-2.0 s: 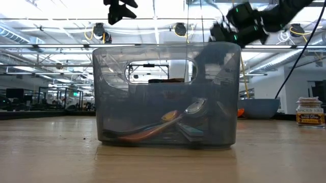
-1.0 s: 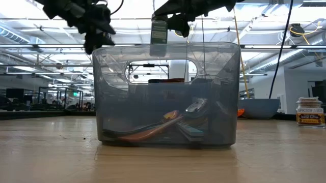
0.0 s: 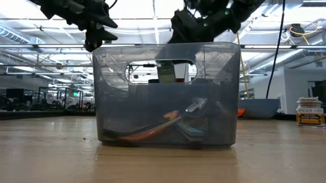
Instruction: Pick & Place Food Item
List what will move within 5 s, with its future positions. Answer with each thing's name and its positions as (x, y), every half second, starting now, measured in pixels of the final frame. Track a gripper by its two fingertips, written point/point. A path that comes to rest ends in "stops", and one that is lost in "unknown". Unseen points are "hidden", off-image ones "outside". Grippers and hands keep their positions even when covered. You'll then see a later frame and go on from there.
green-labelled spice container: (166, 74) (170, 84) (173, 95) (174, 97) stops
robot's left gripper: (118, 38)/(117, 27) (118, 40)/(118, 28) (118, 40)/(118, 29) (120, 38)/(120, 27) (121, 38)/(121, 26) (121, 38)/(121, 26) (121, 38)/(121, 26) (121, 37)/(121, 26) (125, 31)/(125, 19) stops
robot's right gripper: (162, 51)/(165, 58) (167, 64)/(170, 70) (172, 71)/(175, 76) (172, 76)/(176, 80) (170, 78)/(173, 81) (169, 78)/(174, 82) (169, 76)/(174, 82) (172, 65)/(177, 69) (186, 15)/(189, 27) (195, 6)/(195, 7) outside

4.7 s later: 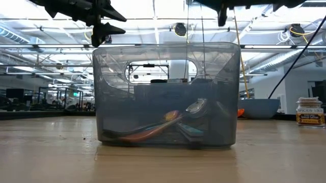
glass saffron jar: (310, 112) (310, 112) (310, 112) (310, 112) (310, 112) (310, 112) (310, 112) (310, 112) (310, 112) (308, 112) (303, 112)
robot's left gripper: (126, 31)/(126, 20) (126, 25)/(128, 12) (134, 5)/outside (133, 5)/outside outside outside outside outside (134, 3)/outside (140, 7)/outside (141, 5)/outside
robot's right gripper: outside outside outside outside outside outside (296, 41)/(289, 51) (313, 75)/(303, 81) (303, 86)/(296, 90) (312, 80)/(302, 90) (306, 84)/(295, 93)

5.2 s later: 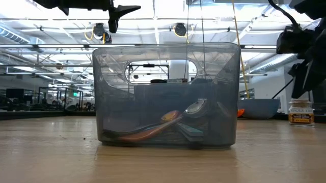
glass saffron jar: (301, 112) (301, 112) (301, 112) (301, 112) (301, 112) (288, 105) (261, 74) (219, 37) (185, 43) (151, 49) (153, 69)
robot's left gripper: (141, 5)/outside (141, 5)/outside (141, 5)/outside (141, 5)/outside (141, 5)/outside (141, 7)/outside (141, 7)/outside (140, 7)/outside (135, 17)/(133, 4) (132, 19)/(129, 7) (131, 19)/(129, 8)
robot's right gripper: (305, 85)/(294, 93) (301, 81)/(292, 90) (303, 82)/(292, 88) (304, 102)/(296, 105) (302, 110)/(297, 112) (294, 107)/(291, 109) (258, 63)/(258, 71) (214, 16)/(214, 27) (171, 21)/(172, 32) (155, 43)/(155, 51) (156, 63)/(156, 67)

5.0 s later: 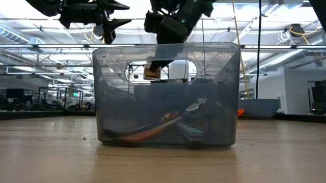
glass saffron jar: (153, 69) (152, 81) (156, 74) (160, 67) (165, 62) (171, 67) (178, 73) (180, 83) (181, 90) hidden hidden
robot's left gripper: (131, 19)/(129, 8) (131, 20)/(129, 8) (131, 20)/(129, 8) (131, 20)/(129, 8) (131, 19)/(129, 7) (137, 22)/(135, 10) (138, 23)/(136, 11) stops
robot's right gripper: (156, 63)/(156, 67) (157, 78)/(156, 81) (155, 80)/(154, 82) (158, 76)/(157, 78) (170, 54)/(169, 58) (175, 44)/(174, 49) (181, 70)/(180, 74) (183, 85)/(183, 88) (180, 95)/(181, 97) (180, 95)/(181, 97) (179, 87)/(180, 90)

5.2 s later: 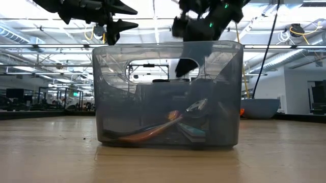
robot's left gripper: (138, 24)/(137, 13) (138, 25)/(138, 13) (138, 25)/(138, 13) (138, 25)/(138, 13) (138, 25)/(138, 13) (138, 25)/(138, 13) (139, 27)/(140, 15) (141, 21)/(141, 9) (142, 19)/(142, 7) (142, 15)/(142, 3) (143, 14)/(142, 2)
robot's right gripper: (180, 67)/(180, 73) (164, 6)/(166, 19) outside/(164, 3) (163, 2)/(166, 17) outside outside/(207, 7) (216, 12)/(216, 21) (209, 18)/(212, 24) (202, 26)/(205, 32) (199, 28)/(204, 35) (201, 46)/(206, 61)

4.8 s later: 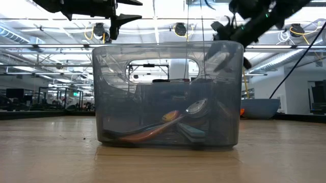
orange utility knife: (229, 113) (229, 113) (229, 113) (229, 113) (229, 113) (229, 113) (229, 113) (235, 113) (243, 113) stops
robot's left gripper: (142, 15)/(142, 3) (143, 14)/(143, 2) (142, 19)/(143, 7) (142, 20)/(143, 9) stops
robot's right gripper: (205, 56)/(213, 66) (204, 48)/(206, 58) (201, 64)/(203, 68) (208, 83)/(209, 85) (196, 83)/(199, 85) (206, 91)/(209, 92) (209, 96)/(211, 95) (225, 106)/(225, 105) (228, 103)/(228, 104) (230, 90)/(229, 91) (217, 70)/(218, 71)

